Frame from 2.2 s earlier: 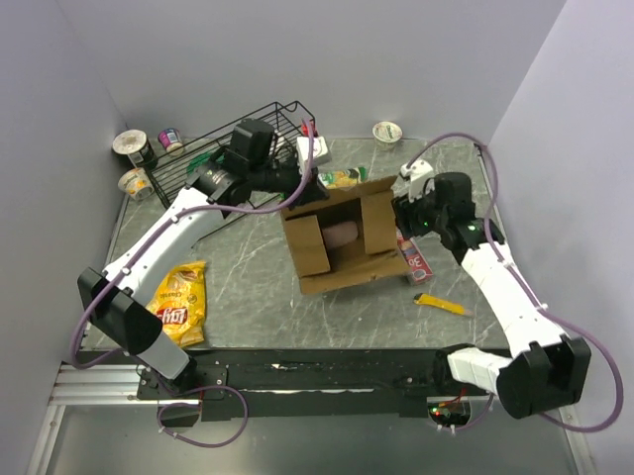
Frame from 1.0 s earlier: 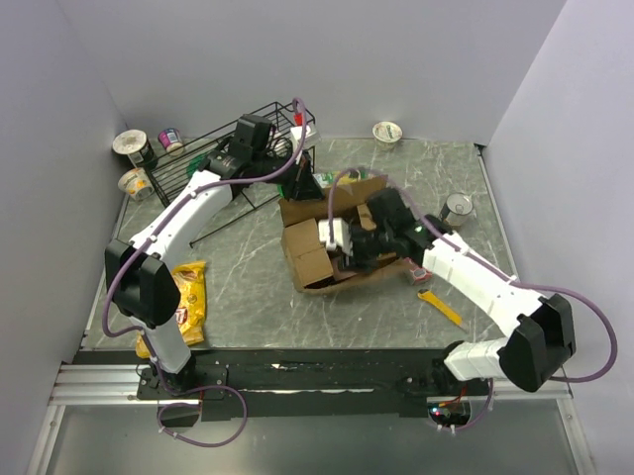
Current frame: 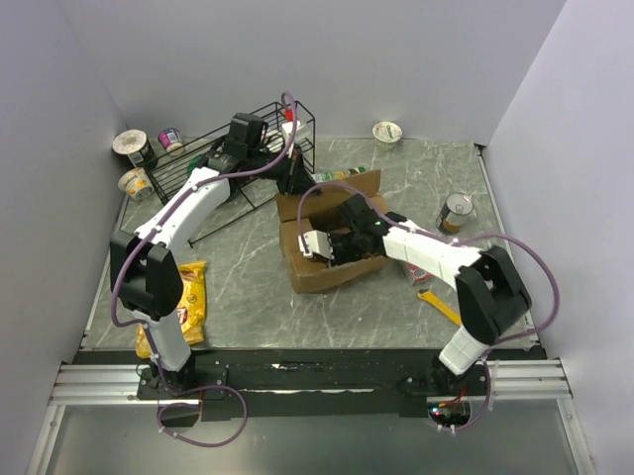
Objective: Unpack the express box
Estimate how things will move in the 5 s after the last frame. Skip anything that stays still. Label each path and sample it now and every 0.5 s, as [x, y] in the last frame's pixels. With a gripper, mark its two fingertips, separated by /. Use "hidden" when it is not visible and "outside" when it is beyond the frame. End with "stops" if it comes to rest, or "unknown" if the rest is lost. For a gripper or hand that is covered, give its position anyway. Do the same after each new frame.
brown cardboard box: [332, 236] [334, 236] [336, 242] [342, 257] [337, 244] [330, 241] [331, 244] [329, 246] [324, 252] [319, 248] [318, 255]
pink cylindrical bottle: hidden [339, 263] [339, 263] hidden hidden hidden hidden [330, 272] hidden hidden [328, 285]
robot's left gripper: [321, 191]/[321, 192] [322, 191]/[322, 191] [322, 193]/[322, 193] [328, 210]/[328, 210] [325, 201]/[325, 201] [319, 191]/[319, 191] [320, 197]/[321, 197] [313, 199]/[313, 199] [307, 216]/[307, 216] [296, 212]/[297, 212] [288, 208]/[289, 208]
robot's right gripper: [333, 260]/[333, 260] [343, 204]/[343, 204] [338, 255]/[340, 241] [338, 292]/[339, 274] [319, 289]/[326, 267] [300, 277]/[313, 267] [318, 265]/[318, 265] [339, 238]/[339, 238] [324, 267]/[330, 255] [296, 281]/[312, 260] [294, 267]/[297, 263]

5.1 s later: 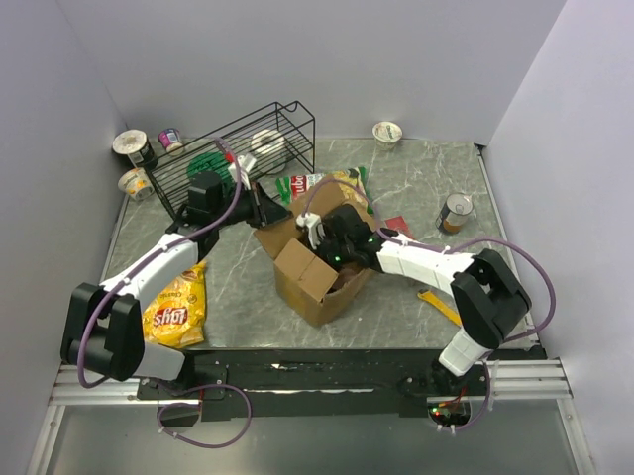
brown cardboard box: [318, 256] [321, 247] [318, 237] [315, 233] [315, 231] [318, 227] [319, 228] [318, 233] [317, 234] [318, 240] [322, 254]
black rectangular box: hidden hidden hidden hidden [325, 237] [349, 214] [382, 214] [393, 243] [383, 259] [380, 262] hidden
pink cylindrical bottle: [328, 285] [330, 268] hidden hidden hidden [322, 254] [323, 258] [322, 264] [317, 264] [313, 262] [312, 266]
robot's left gripper: [291, 213]/[291, 213] [294, 211]/[294, 211] [296, 197]/[296, 197] [290, 194]/[290, 194] [291, 196]/[291, 196] [293, 189]/[293, 189] [293, 192]/[293, 192] [292, 196]/[292, 196] [291, 194]/[291, 194] [295, 196]/[296, 196] [302, 212]/[302, 212]
robot's right gripper: [305, 279]/[305, 279] [325, 227]/[325, 227] [315, 275]/[327, 255] [306, 290]/[318, 278] [321, 283]/[330, 270] [336, 242]/[344, 224] [415, 209]/[435, 199] [402, 245]/[419, 241] [397, 201]/[422, 190] [324, 246]/[327, 230] [327, 281]/[325, 260]

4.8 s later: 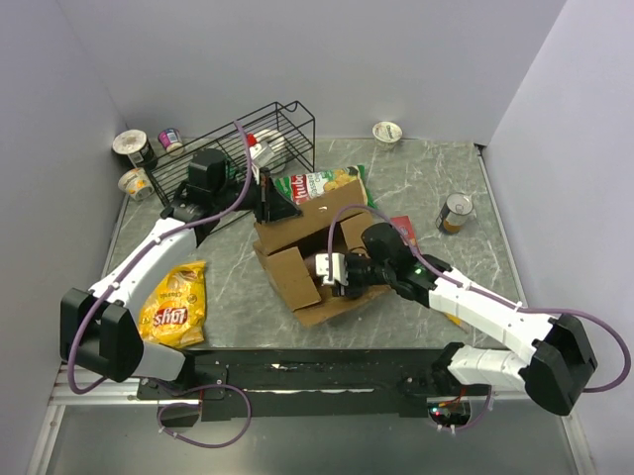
brown cardboard box: [321, 253] [323, 256] [320, 247] [317, 237] [317, 237] [320, 246] [321, 245] [319, 237] [319, 237] [326, 245] [324, 243]
pink cylindrical bottle: [312, 266] hidden hidden hidden [315, 267] hidden hidden hidden hidden hidden [329, 243]
robot's left gripper: [301, 211]/[301, 211] [304, 212]/[304, 212] [301, 202]/[301, 202] [293, 192]/[293, 192] [295, 192]/[295, 192] [297, 195]/[297, 195] [303, 214]/[303, 214] [299, 201]/[299, 201] [300, 200]/[300, 200] [306, 206]/[306, 206] [306, 203]/[306, 203]
robot's right gripper: [330, 286]/[329, 268] [322, 277]/[313, 249] [319, 283]/[307, 257] [308, 274]/[298, 254] [306, 224]/[306, 224] [317, 251]/[315, 233] [322, 286]/[314, 258] [310, 271]/[303, 250] [315, 269]/[307, 249] [319, 258]/[318, 246] [343, 247]/[343, 233]

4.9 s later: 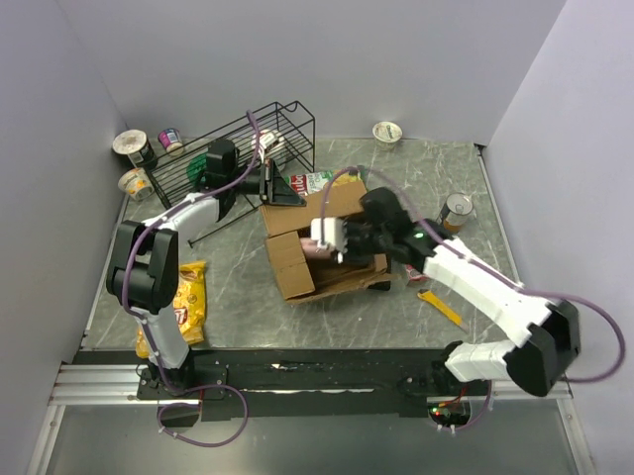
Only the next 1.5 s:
pink cylindrical bottle: [320, 248] [392, 202] [405, 228] [427, 238]
robot's left gripper: [306, 204]/[306, 204] [304, 198]/[305, 198] [294, 187]/[307, 192] [284, 154]/[302, 164]
robot's right gripper: [336, 254]/[336, 240] [405, 218]/[416, 209] [402, 246]/[412, 243] [407, 213]/[440, 209]

